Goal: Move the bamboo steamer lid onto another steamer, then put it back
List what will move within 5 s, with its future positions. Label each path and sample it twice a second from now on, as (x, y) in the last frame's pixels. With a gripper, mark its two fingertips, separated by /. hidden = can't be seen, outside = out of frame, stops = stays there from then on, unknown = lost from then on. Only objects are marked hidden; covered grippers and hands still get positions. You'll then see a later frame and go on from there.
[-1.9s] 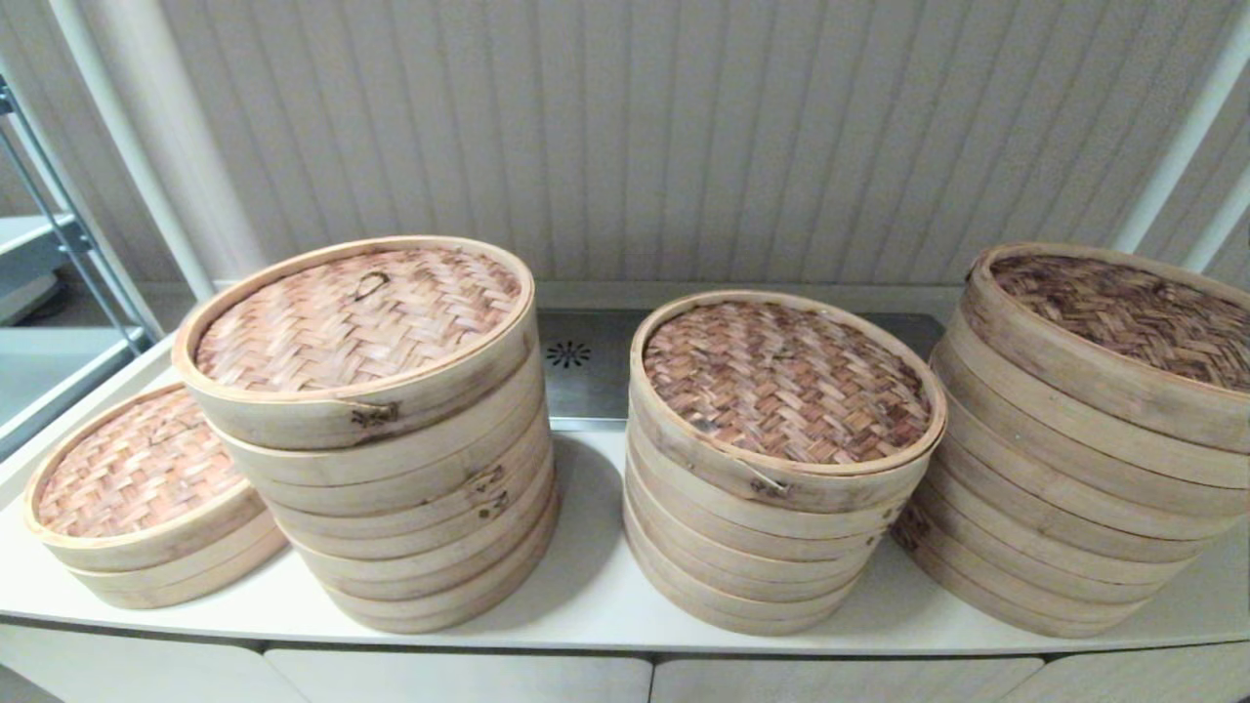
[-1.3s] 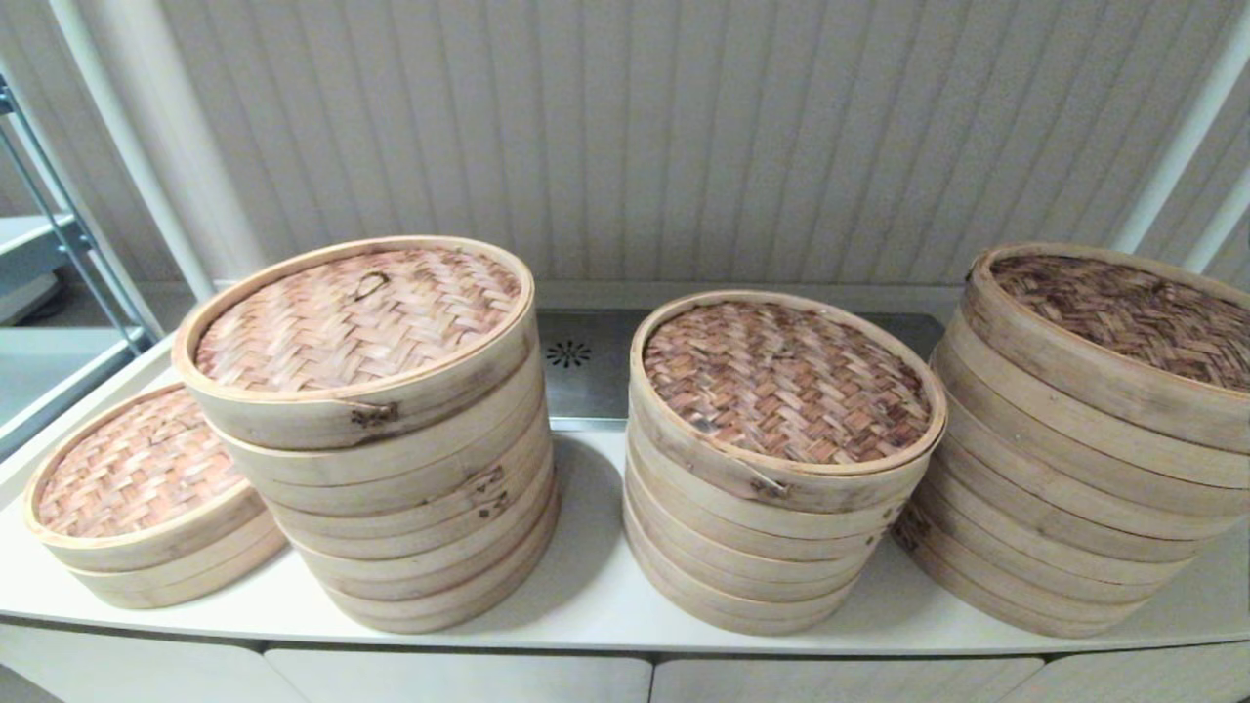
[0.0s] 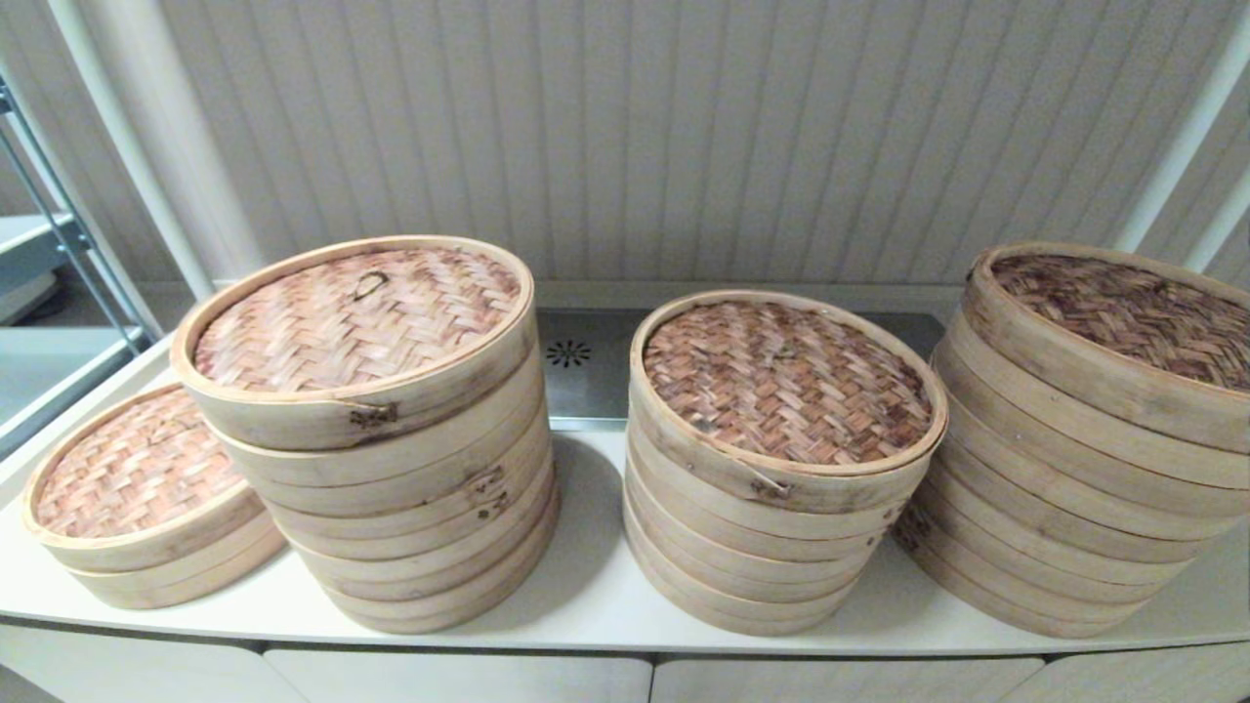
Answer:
robot's left gripper: outside outside outside (26, 437)/(28, 438) (70, 454)/(118, 460) (87, 439)/(159, 449) (121, 424)/(197, 434) (145, 429)/(199, 435) (173, 433)/(175, 433) (167, 425)/(169, 425) (154, 412)/(156, 412)

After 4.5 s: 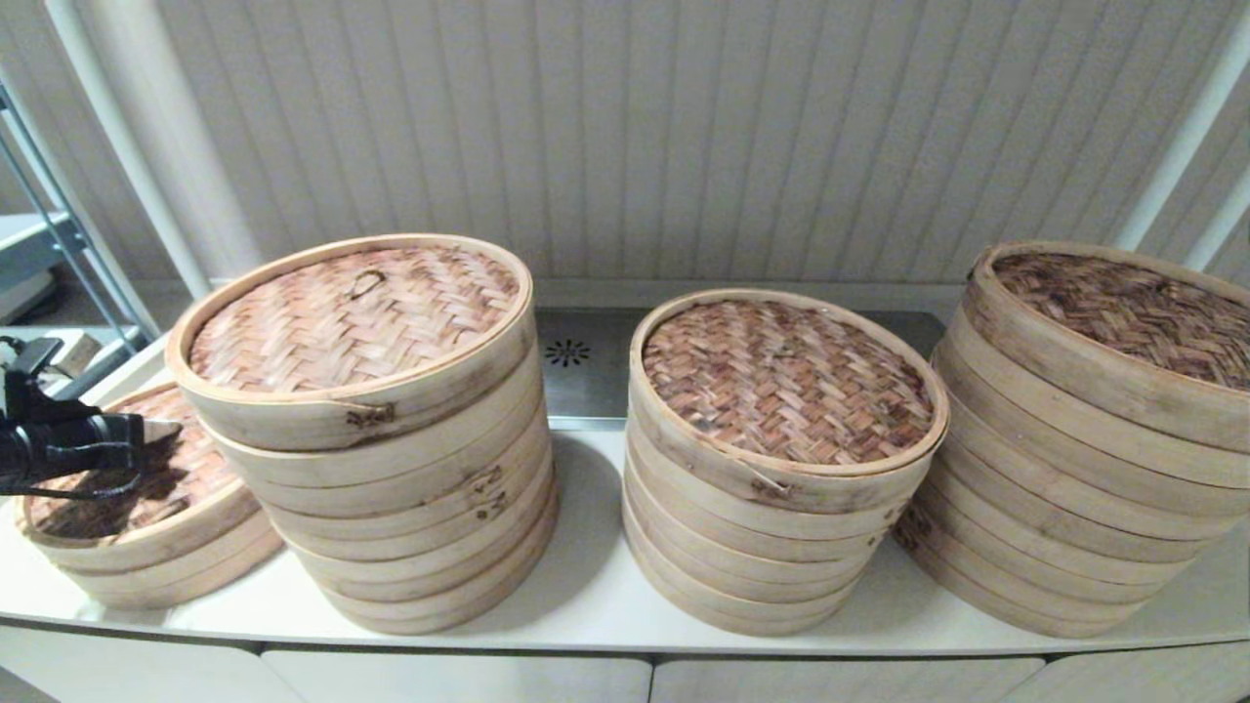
light woven bamboo steamer lid: (158, 473) (138, 463) (119, 454) (86, 425) (35, 352) (25, 290) (48, 244) (99, 214) (166, 208) (224, 226) (276, 252)
robot's left gripper: (168, 426)/(170, 426) (155, 413)/(157, 413) (119, 401)/(121, 401) (86, 374)/(88, 374) outside outside outside (58, 121)/(60, 121) (156, 116)/(159, 115) (230, 132)/(233, 131) (304, 167)/(307, 167)

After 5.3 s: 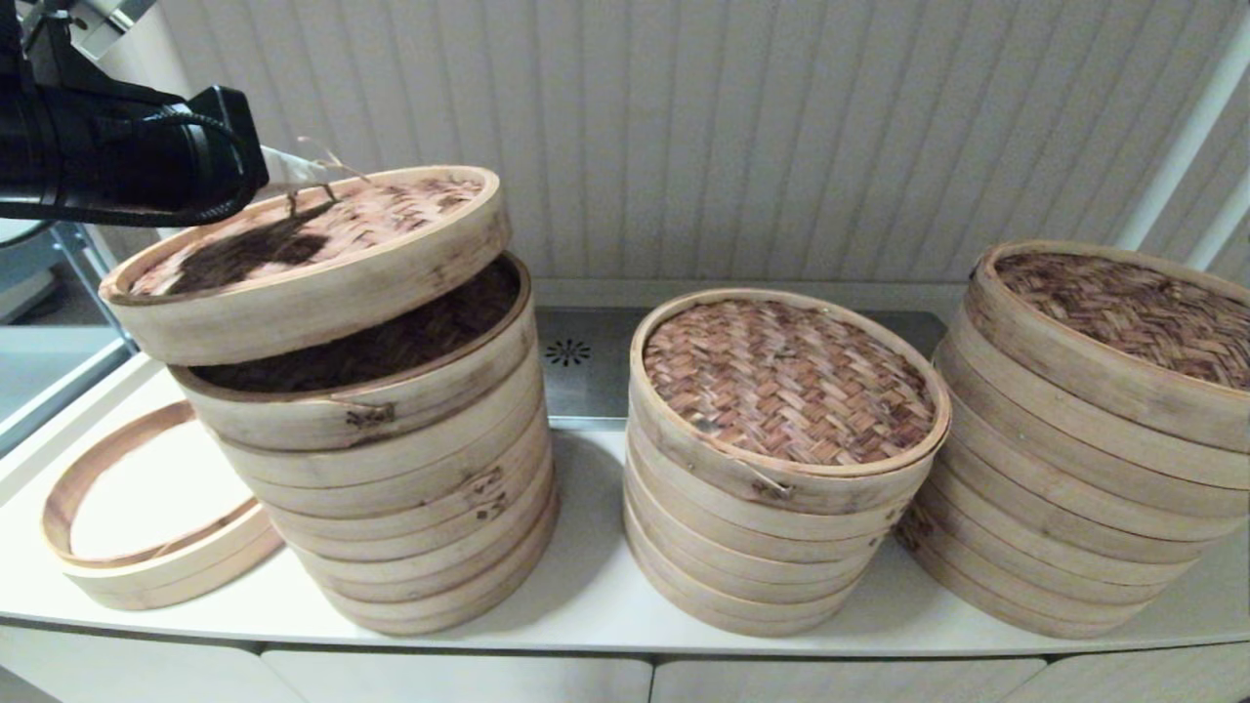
light woven bamboo steamer lid: (307, 266) (319, 277) (328, 286) (330, 289) (338, 290) (350, 292) (339, 291) stops
robot's left gripper: (319, 178)/(321, 177) (336, 195)/(338, 194) (351, 208)/(353, 207) (356, 218)/(358, 217) (366, 215)/(367, 214) (367, 213)/(369, 213) (358, 209)/(360, 209) (342, 210)/(344, 210) (348, 209)/(350, 208) (357, 214)/(359, 213) (359, 214)/(361, 213)

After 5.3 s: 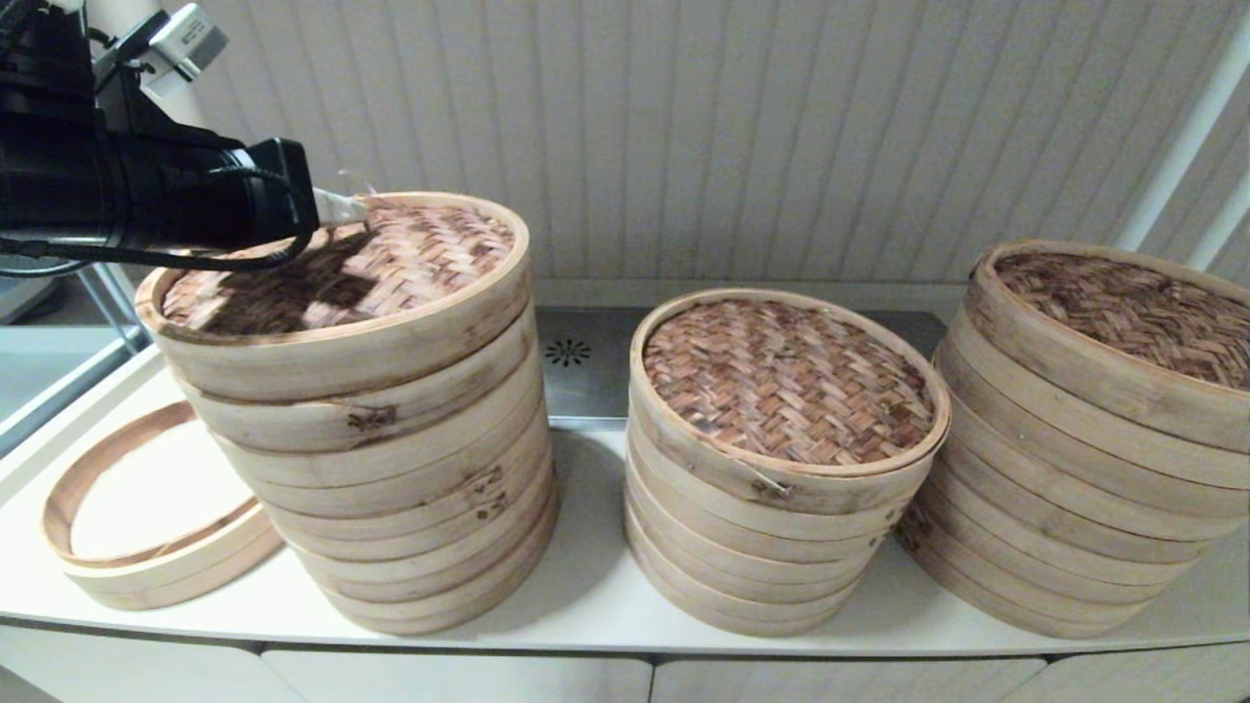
robot's left gripper: (357, 214)/(362, 213) (313, 209)/(375, 195) (127, 121)/(249, 110) outside outside outside outside outside stops

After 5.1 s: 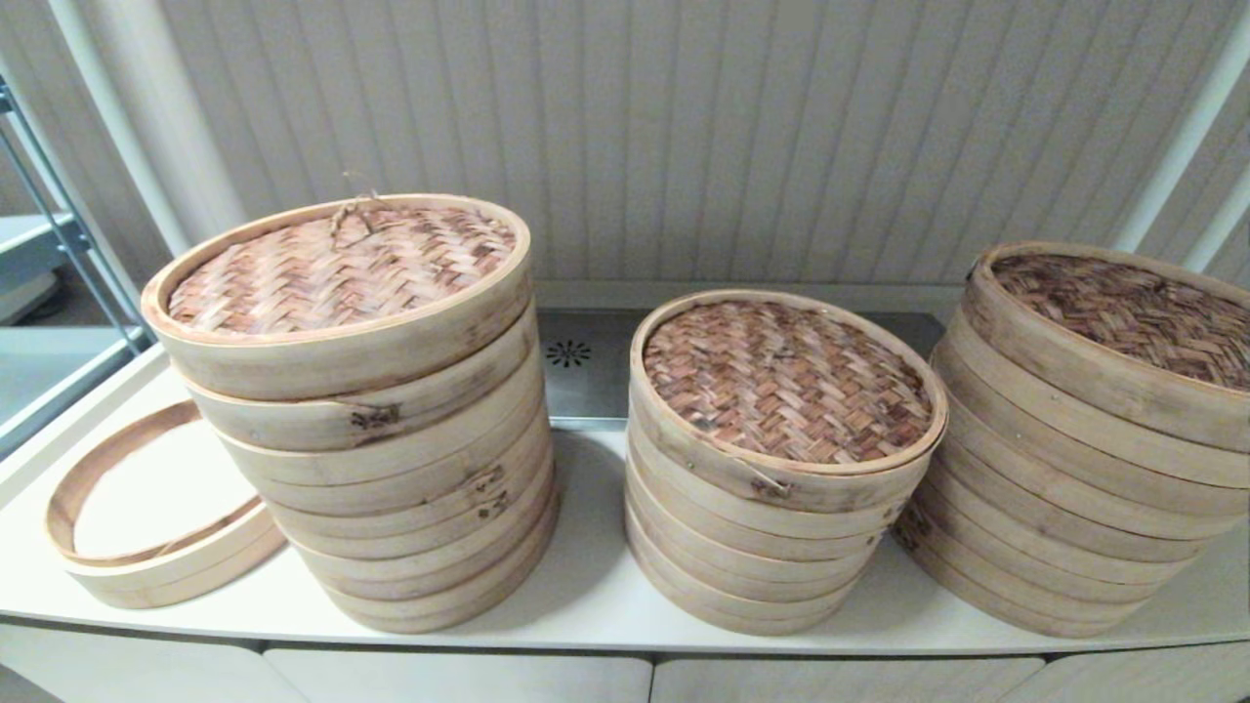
robot's right gripper: outside outside outside outside outside outside outside outside (1159, 235)/(1164, 235) (1189, 211)/(1194, 212) (1162, 224)/(1167, 225)

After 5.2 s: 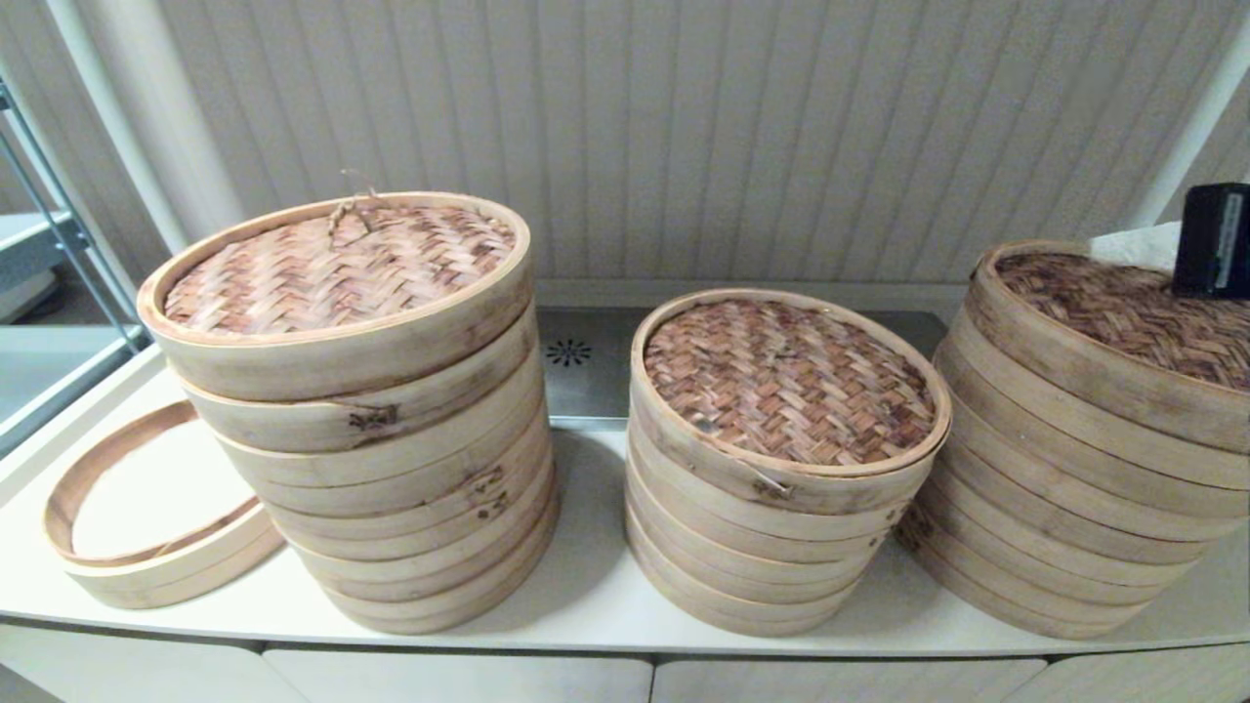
dark woven bamboo steamer lid: (1144, 346) (1144, 346) (1144, 346) (1144, 346) (1144, 346) (1145, 346) (1150, 346) (1166, 323) (1158, 303) (1107, 289) (1018, 266)
robot's right gripper: (1094, 234)/(1098, 234) (1114, 220)/(1180, 226) (1096, 254)/(1210, 271) (1123, 254)/outside (1103, 251)/(1237, 279) (1145, 288)/(1169, 294) (1168, 284)/(1176, 286) (1195, 247)/(1202, 248) (1185, 226)/(1192, 227) (1103, 203)/(1110, 205) (1008, 177)/(1014, 178)

